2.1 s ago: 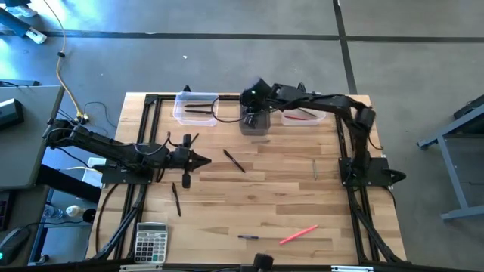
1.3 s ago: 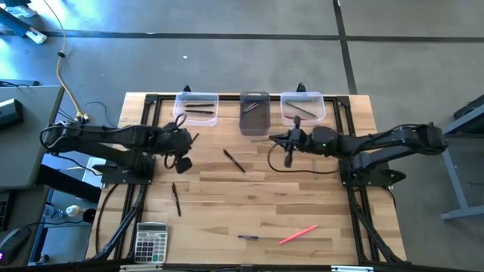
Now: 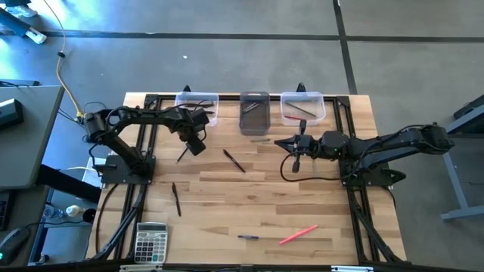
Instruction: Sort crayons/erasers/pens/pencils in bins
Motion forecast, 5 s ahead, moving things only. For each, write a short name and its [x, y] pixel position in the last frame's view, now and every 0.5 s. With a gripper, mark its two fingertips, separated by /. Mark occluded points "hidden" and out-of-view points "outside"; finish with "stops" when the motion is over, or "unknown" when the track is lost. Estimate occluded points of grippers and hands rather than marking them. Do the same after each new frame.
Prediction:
dark pencil: [188, 148] [188, 148] [188, 150] [191, 159] [201, 172] [210, 180] [215, 182] [218, 183] [221, 183] stops
robot's left gripper: [190, 140]/[193, 143] [190, 143]/[192, 145] [192, 150]/[192, 151] [197, 162]/[198, 163] [209, 174]/[209, 175] [214, 179]/[214, 180] [220, 181]/[220, 181] [224, 184]/[224, 185] [228, 185]/[228, 185] [228, 184]/[228, 185] [229, 175]/[229, 178]
robot's right gripper: [275, 142]/[275, 142] [275, 142]/[275, 142] [275, 142]/[275, 142] [274, 145]/[274, 145] [274, 165]/[274, 165] [257, 180]/[258, 176] [240, 186]/[241, 179] [232, 182]/[234, 175] [233, 183]/[234, 177] stops

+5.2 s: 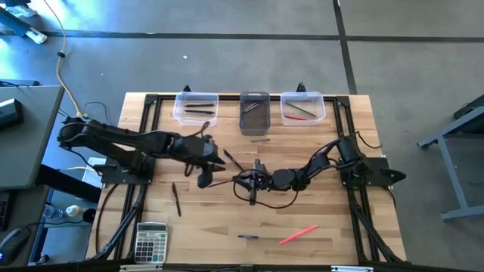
dark pencil: [225, 182] [257, 152] [289, 121] [302, 109] [302, 109] [302, 110] [301, 111] stops
robot's left gripper: [225, 165]/[225, 170] [216, 163]/[216, 165] [216, 162]/[216, 162] [216, 160]/[216, 160] [216, 161]/[216, 161] [216, 162]/[216, 162] [216, 162]/[216, 162] [216, 162]/[216, 162] [216, 164]/[216, 164] [216, 169]/[216, 169] [218, 169]/[218, 169]
robot's right gripper: [233, 179]/[233, 178] [250, 152]/[250, 152] [297, 107]/[297, 107] [313, 102]/[313, 102] [312, 101]/[312, 101] [309, 103]/[310, 103] [310, 105]/[312, 106] [307, 106]/[311, 106] [293, 123]/[294, 123] [291, 143]/[291, 143] [302, 154]/[302, 154]

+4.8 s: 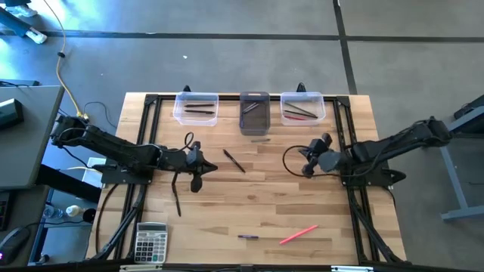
gray crayon: [314, 169] hidden hidden hidden hidden hidden hidden hidden hidden hidden [256, 114]
robot's right gripper: [299, 150]/[299, 150] [304, 158]/[305, 157] [311, 166]/[317, 163] [309, 169]/[314, 167] [308, 169]/[308, 169] [298, 170]/[298, 169] [272, 137]/[272, 136] [255, 114]/[255, 114] [253, 114]/[254, 113] [254, 113]/[256, 110] [262, 122]/[263, 122]

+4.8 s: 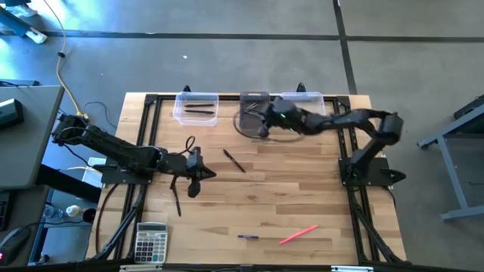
robot's left gripper: [216, 175]/[216, 175] [196, 180]/[196, 180] [177, 186]/[181, 188] [173, 198]/[179, 201] [173, 198]/[179, 201] [180, 201]/[182, 203] [187, 201]/[188, 204] [186, 199]/[187, 203] [189, 196]/[189, 196] [204, 162]/[204, 162] [205, 121]/[205, 122]
robot's right gripper: [255, 115]/[255, 114] [273, 134]/[273, 134] [272, 138]/[272, 138] stops

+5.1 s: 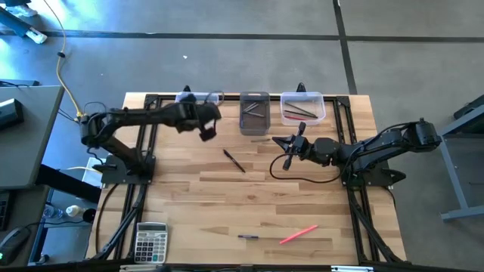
robot's left gripper: [203, 116]/[203, 116] [202, 101]/[203, 102] [206, 99]/[207, 99] [208, 102]/[208, 102] [199, 106]/[200, 106] [196, 105]/[198, 108] [196, 104]/[197, 105] [217, 120]/[217, 120] [218, 150]/[218, 150] [214, 161]/[214, 161] [208, 160]/[208, 161]

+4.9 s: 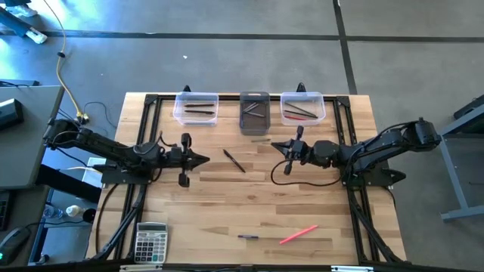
pink pencil: [299, 234] [299, 234] [299, 234] [299, 234] [299, 234] [299, 234] [299, 234] [299, 234] [299, 234] [298, 229] [296, 209]
robot's right gripper: [271, 144]/[271, 144] [269, 158]/[269, 158] [279, 173]/[279, 173] [285, 177]/[285, 177] [287, 185]/[287, 185] [298, 220]/[296, 214] [302, 237]/[300, 229] [300, 237]/[298, 231] [300, 234]/[300, 234] [298, 232]/[298, 231] [298, 213]/[297, 212]

